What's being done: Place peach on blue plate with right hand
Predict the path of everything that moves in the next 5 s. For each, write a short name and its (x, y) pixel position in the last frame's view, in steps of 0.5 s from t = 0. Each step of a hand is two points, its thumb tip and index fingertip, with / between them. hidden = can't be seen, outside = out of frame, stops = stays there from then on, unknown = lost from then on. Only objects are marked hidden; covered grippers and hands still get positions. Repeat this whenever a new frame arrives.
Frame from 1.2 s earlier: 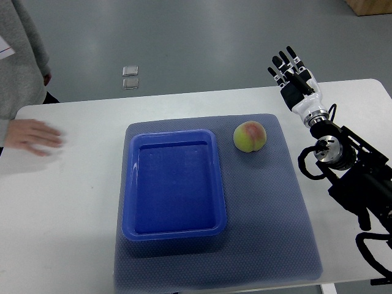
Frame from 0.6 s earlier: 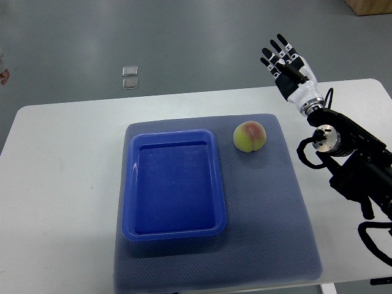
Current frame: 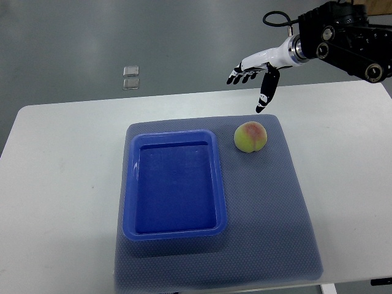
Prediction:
yellow-red peach: (250, 137) (250, 137) (249, 137) (250, 128) (260, 79) (257, 58) (153, 131) (166, 153) (177, 173) (176, 177) (175, 179)
black and white robot hand (right): (258, 111)/(228, 83) (260, 132)/(229, 108) (258, 146)/(231, 125) (258, 143)/(235, 125) (269, 96)/(243, 77) (267, 78)/(235, 58) (163, 149)/(135, 129) (174, 169)/(148, 150) (185, 187)/(161, 169) (167, 172)/(136, 145) (150, 158)/(114, 124)

